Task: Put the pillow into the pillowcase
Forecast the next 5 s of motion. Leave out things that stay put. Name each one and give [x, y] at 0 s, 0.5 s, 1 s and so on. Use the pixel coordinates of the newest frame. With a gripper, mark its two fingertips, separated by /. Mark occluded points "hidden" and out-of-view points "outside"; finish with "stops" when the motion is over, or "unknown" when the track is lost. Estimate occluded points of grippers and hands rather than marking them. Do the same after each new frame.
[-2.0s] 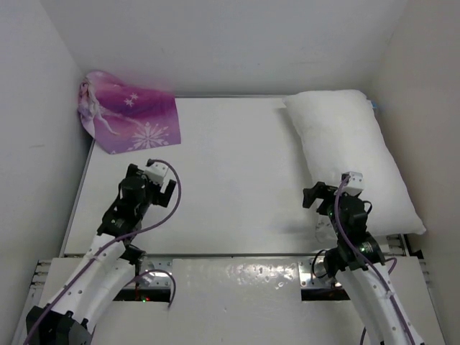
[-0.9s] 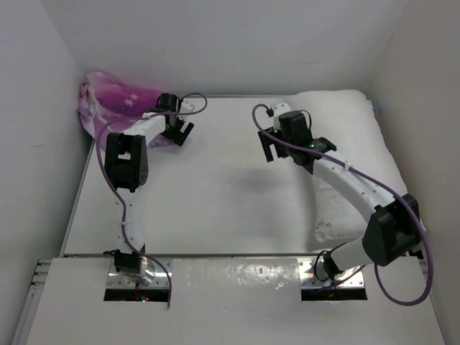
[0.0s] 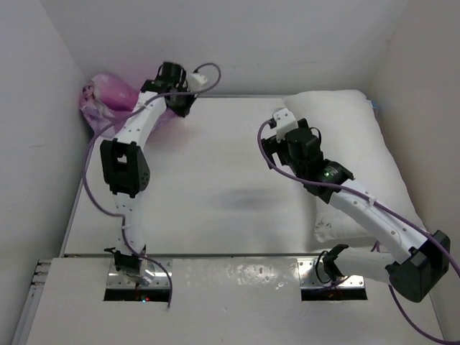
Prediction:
pink and purple pillowcase: [124, 108] [199, 115] [226, 175] [207, 188] [206, 189] [204, 179] [194, 122] [151, 155] [225, 174] [235, 178] [237, 178]
robot's left gripper: [189, 113]/[190, 114] [168, 52]/[169, 54] [171, 97]/[172, 97] [107, 180]/[120, 179] [196, 135]/[210, 154] [209, 176]/[212, 180] [168, 108]/[169, 109] [155, 105]/[156, 106] [197, 144]/[199, 148] [196, 157]/[207, 172] [225, 137]/[234, 147]
robot's right gripper: [268, 149]/[294, 136] [252, 135]/[277, 117] [244, 130]/[268, 120] [251, 133]/[270, 128] [267, 162]/[281, 164] [251, 176]/[254, 176] [285, 141]/[286, 141] [278, 127]/[295, 125] [251, 173]/[272, 166] [275, 166]/[286, 168] [273, 133]/[286, 137]

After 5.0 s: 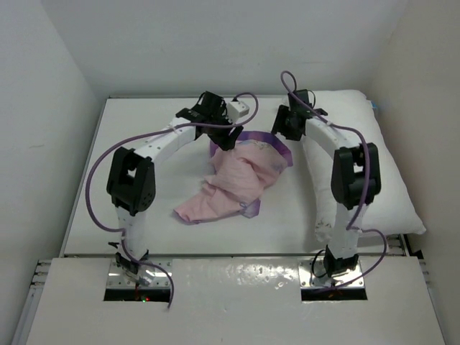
pink and purple pillowcase: [237, 178] [237, 178] [223, 153] [210, 135] [209, 158] [205, 168] [201, 176] [200, 162] [194, 153] [187, 154] [183, 159]
robot's left gripper: [225, 137]/[234, 147] [235, 148]/[235, 149] [192, 112]/[193, 113] [102, 72]/[104, 73] [109, 81]/[110, 81] [124, 128]/[148, 135] [114, 189]/[136, 198] [108, 155]/[127, 164] [187, 123]/[191, 127] [222, 163]/[233, 179] [214, 170]/[215, 171]
robot's right gripper: [273, 133]/[286, 137] [271, 142]/[272, 142] [297, 122]/[298, 122] [319, 112]/[320, 112] [308, 68]/[309, 68] [283, 142]/[308, 141] [267, 152]/[284, 149] [258, 198]/[258, 198] [256, 147]/[260, 146] [256, 149]/[274, 149] [267, 157]/[267, 157]

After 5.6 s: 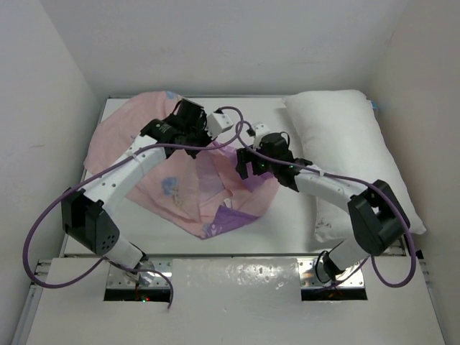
pink and purple pillowcase: [180, 164] [182, 164] [183, 163] [183, 162] [182, 162] [178, 163] [168, 164] [167, 164] [161, 163] [157, 156] [157, 147]
white pillow: [354, 165] [354, 165] [354, 165] [354, 166] [350, 170] [315, 191] [290, 196] [287, 196] [281, 203] [273, 208] [277, 196]
robot's left gripper: [201, 147]/[202, 148] [194, 147]/[195, 148] [192, 148]/[192, 149] [203, 150]/[204, 151] [203, 145]/[204, 146] [198, 133]/[198, 134] [199, 138]/[200, 139] [193, 137]/[194, 138] [189, 127]/[190, 128] [207, 135]/[208, 136] [210, 164]/[211, 166]
robot's right gripper: [236, 168]/[256, 159] [238, 160]/[239, 160] [248, 101]/[267, 105] [303, 120]/[330, 119] [321, 146]/[323, 146] [272, 204]/[273, 203] [256, 141]/[278, 128] [240, 151]/[258, 147] [240, 158]/[240, 157] [221, 164]/[222, 164] [240, 139]/[241, 139]

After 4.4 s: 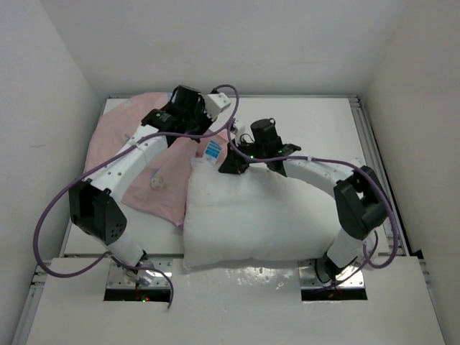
pink and purple pillowcase: [157, 158] [157, 147] [158, 147] [158, 147] [158, 145] [158, 146] [158, 152] [163, 147] stops
white pillow: [272, 211] [277, 196] [277, 196] [278, 196] [284, 188] [289, 171] [289, 162] [293, 160] [292, 162] stops
robot's left gripper: [206, 131]/[207, 132] [210, 164]/[210, 166] [178, 132]/[195, 151] [190, 160]/[202, 172] [196, 163]/[197, 164] [204, 150]/[204, 151] [222, 158]/[222, 159] [218, 174]/[219, 175] [221, 162]/[225, 183] [222, 119]/[240, 132] [232, 128]/[233, 129]
robot's right gripper: [220, 169]/[220, 169] [239, 139]/[240, 139] [252, 131]/[273, 131] [231, 177]/[249, 157] [234, 171]/[234, 170] [249, 135]/[250, 135] [246, 141]/[247, 142] [254, 136]/[255, 137] [246, 146]/[249, 147] [269, 127]/[276, 129] [252, 127]/[269, 123]

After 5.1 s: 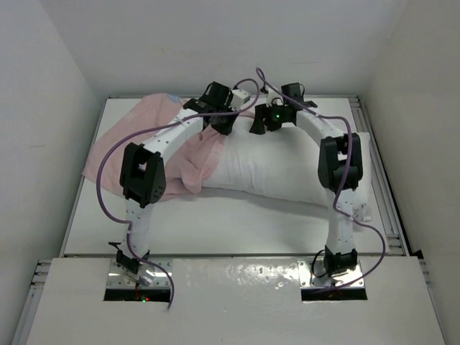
pink and purple pillowcase: [164, 147] [164, 147] [162, 159] [160, 171] [160, 169] [157, 171] [155, 174] [155, 174] [156, 171] [160, 162] [167, 151]
white pillow: [289, 162] [283, 188] [272, 199] [270, 203] [270, 203] [269, 205] [269, 206] [269, 206] [271, 207] [278, 203] [286, 189]
robot's left gripper: [230, 131]/[231, 131] [232, 134]/[233, 135] [245, 114]/[249, 121] [208, 116]/[223, 133] [204, 159]/[212, 170] [209, 148]/[211, 150] [202, 150]/[210, 163] [207, 161]/[209, 164] [220, 143]/[221, 144] [242, 158]/[242, 159] [229, 135]/[240, 159]
robot's right gripper: [250, 134]/[260, 131] [252, 147]/[253, 146] [239, 152]/[240, 152] [241, 161]/[242, 160] [240, 162]/[241, 162] [238, 167]/[239, 167] [239, 168]/[239, 168] [239, 169]/[239, 168] [238, 172]/[238, 171] [250, 159]/[251, 159] [267, 137]/[289, 143]

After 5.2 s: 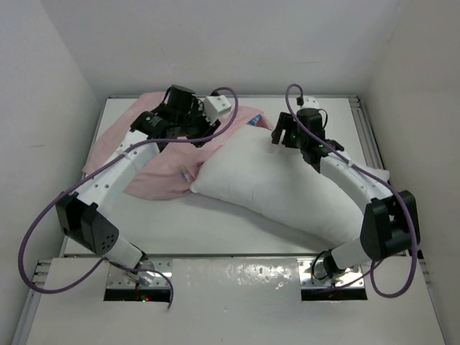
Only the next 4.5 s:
pink and purple pillowcase: [170, 147] [169, 146] [168, 143] [168, 140] [177, 141] [181, 142] [181, 145] [178, 146] stops
white pillow: [289, 184] [289, 185] [291, 181] [296, 176] [303, 174] [304, 174] [302, 175] [300, 176] stops
robot's left gripper: [209, 133]/[214, 139] [199, 148]/[208, 157] [204, 157]/[205, 159] [208, 155]/[209, 156] [212, 158]/[213, 159] [230, 167]/[230, 168] [235, 161]/[239, 174] [224, 121]/[238, 136] [229, 114]/[245, 124] [242, 124]/[243, 125]
robot's right gripper: [273, 134]/[291, 136] [247, 168]/[269, 152] [237, 178]/[252, 160] [257, 140]/[258, 139] [263, 138]/[264, 138] [260, 141]/[260, 142] [254, 145]/[255, 146] [251, 144]/[266, 143] [277, 113]/[298, 117] [269, 134]/[274, 134]

